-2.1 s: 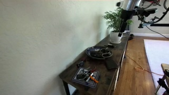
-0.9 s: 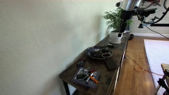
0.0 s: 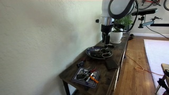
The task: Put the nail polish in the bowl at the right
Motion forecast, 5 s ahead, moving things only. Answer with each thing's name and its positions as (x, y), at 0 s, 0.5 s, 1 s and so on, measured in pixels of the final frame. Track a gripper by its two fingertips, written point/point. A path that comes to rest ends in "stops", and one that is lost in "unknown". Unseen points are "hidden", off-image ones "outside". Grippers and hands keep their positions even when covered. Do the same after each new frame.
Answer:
gripper: (103, 42)/(106, 48) (99, 44)/(101, 49) (99, 45)/(101, 50) (94, 49)/(98, 54) (89, 49)/(94, 54) (86, 50)/(91, 55) (86, 50)/(91, 55) (85, 53)/(90, 58) (83, 55)/(88, 60) (81, 57)/(87, 61) (82, 59)/(85, 62)

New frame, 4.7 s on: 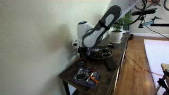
dark red nail polish bottle: (84, 60) (84, 60) (84, 60) (88, 56) (92, 52) (96, 49) (98, 50) stops
gripper: (81, 58)/(87, 62) (82, 59)/(85, 62) (82, 59)/(85, 61) (84, 55)/(87, 57) (89, 50)/(91, 52) (95, 49)/(97, 51) (97, 49)/(98, 51) (97, 49)/(99, 51) (97, 50)/(99, 52) (95, 49)/(98, 53) (95, 46)/(98, 51)

